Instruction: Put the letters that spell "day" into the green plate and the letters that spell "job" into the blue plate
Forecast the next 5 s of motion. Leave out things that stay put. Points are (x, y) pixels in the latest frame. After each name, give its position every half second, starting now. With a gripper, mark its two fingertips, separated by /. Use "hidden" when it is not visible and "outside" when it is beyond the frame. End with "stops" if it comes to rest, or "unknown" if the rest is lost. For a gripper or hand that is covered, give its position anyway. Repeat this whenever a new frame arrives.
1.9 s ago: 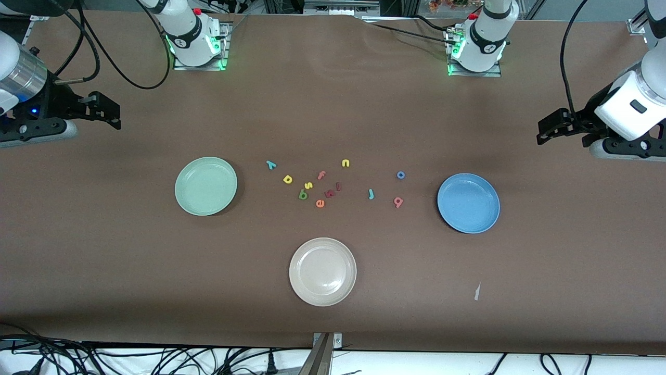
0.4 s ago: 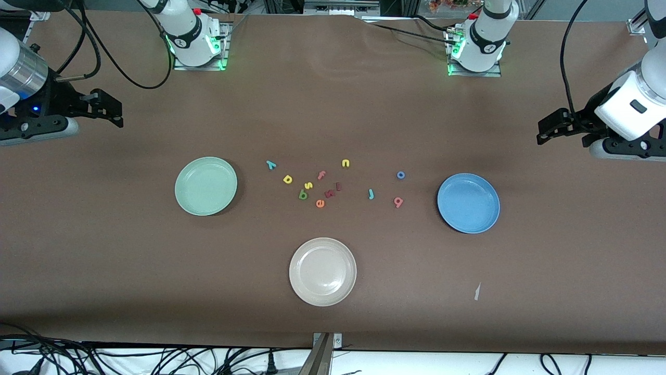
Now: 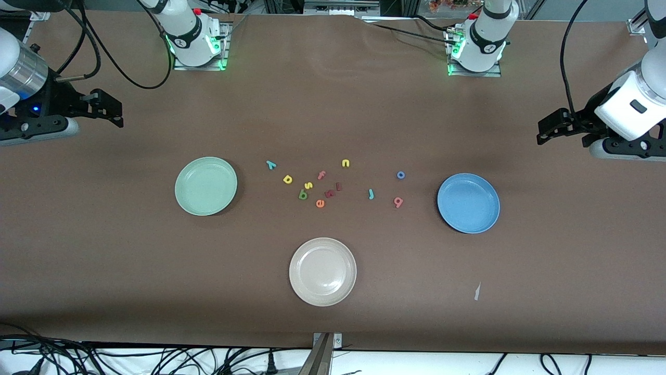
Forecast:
robot's left gripper: (539, 140)/(581, 142) (539, 140)/(581, 142) (539, 140)/(581, 142) (539, 140)/(581, 142) (539, 140)/(581, 142) (539, 140)/(580, 142) (538, 140)/(580, 142) (538, 140)/(580, 142) (523, 142)/(562, 145) (460, 159)/(494, 167) (408, 186)/(438, 197)

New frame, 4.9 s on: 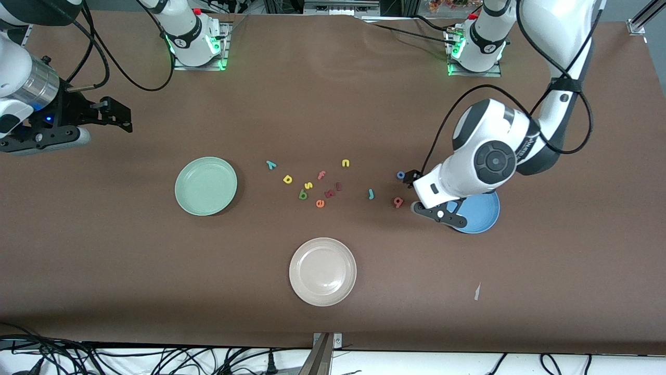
pink letter b: (398, 202) hidden hidden hidden hidden hidden hidden hidden hidden hidden (465, 201)
robot's left gripper: (411, 184)/(440, 195) (386, 192)/(412, 205) (393, 193)/(416, 207) (390, 192)/(414, 205) (388, 194)/(410, 207) (394, 199)/(403, 205) (407, 204)/(414, 208) (468, 204)/(476, 209) (461, 192)/(472, 199) (435, 179)/(461, 192) (410, 175)/(436, 183)
robot's right gripper: (89, 136)/(130, 130) (99, 144)/(139, 136) (151, 162)/(188, 154) (185, 165)/(221, 157) (190, 170)/(225, 163) (219, 179)/(252, 171) (242, 164)/(270, 155) (254, 154)/(279, 143) (260, 159)/(282, 145) (265, 164)/(286, 149) (264, 166)/(281, 154)

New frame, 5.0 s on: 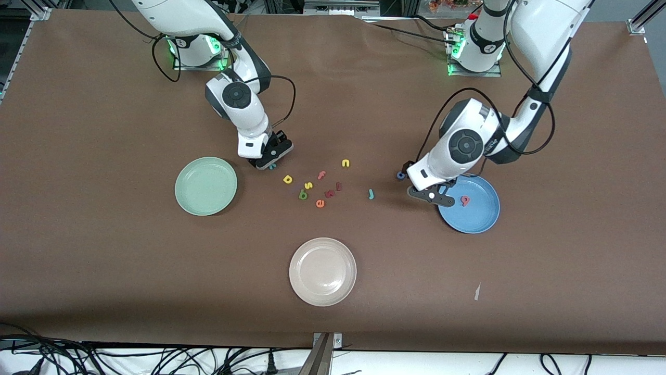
teal letter y: (271, 165) (270, 165) (257, 168) (245, 172) (221, 180) (209, 189) stops
blue letter o: (401, 175) hidden hidden hidden hidden hidden hidden hidden hidden (456, 198) (456, 198)
robot's left gripper: (409, 175)/(435, 182) (387, 168)/(413, 174) (389, 171)/(411, 176) (396, 174)/(404, 175) (406, 177)/(414, 179) (447, 188)/(455, 193) (454, 189)/(468, 198) (428, 187)/(454, 203) (383, 186)/(411, 190) (358, 183)/(384, 182) (367, 189)/(380, 188)
robot's right gripper: (264, 166)/(281, 155) (266, 167)/(276, 159) (269, 165)/(272, 163) (260, 167)/(263, 165) (211, 181)/(214, 178) (196, 187)/(211, 177) (235, 184)/(257, 173) (274, 186)/(295, 177) (279, 186)/(299, 177) stops

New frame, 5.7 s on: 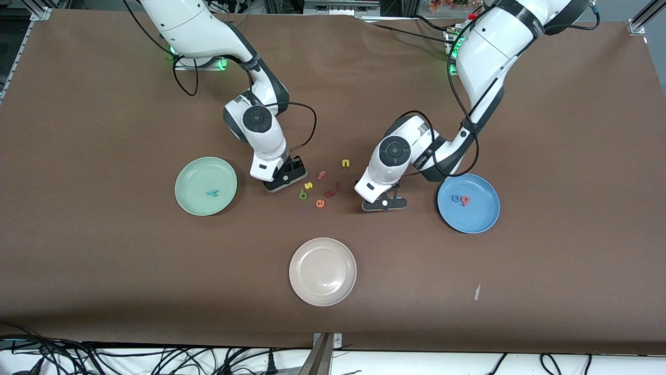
robot's left gripper: (369, 191)/(376, 190) (370, 190)/(373, 190) (399, 195)/(403, 196) (452, 195)/(456, 195) (452, 195)/(473, 202) (464, 196)/(498, 206) (499, 169)/(541, 178) (531, 148)/(571, 151) (529, 134)/(569, 137) (534, 133)/(575, 136) (538, 126)/(579, 128)
robot's right gripper: (282, 183)/(291, 179) (262, 184)/(272, 179) (206, 188)/(216, 181) (195, 190)/(220, 174) (229, 198)/(255, 183) (239, 197)/(266, 195) (266, 188)/(292, 195) (283, 187)/(308, 198) (288, 186)/(312, 196) (290, 188)/(309, 197) (294, 190)/(307, 196)

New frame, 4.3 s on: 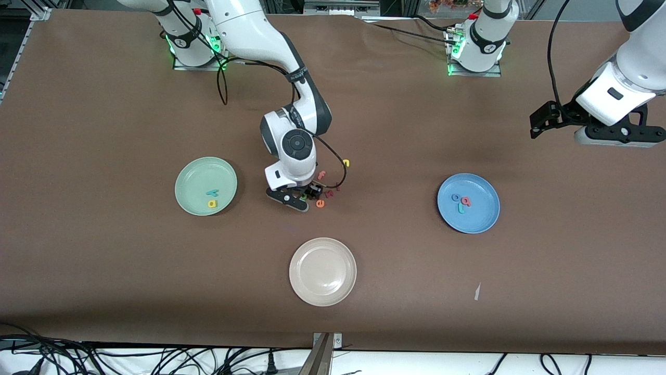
robot's right gripper: (289, 187)/(311, 197) (292, 189)/(309, 197) (295, 191)/(306, 196) (296, 193)/(303, 196) (271, 193)/(279, 195) (213, 189)/(221, 187) (181, 164)/(191, 161) (169, 159)/(195, 152) (137, 164)/(171, 157) (83, 135)/(125, 128) (75, 127)/(118, 121)

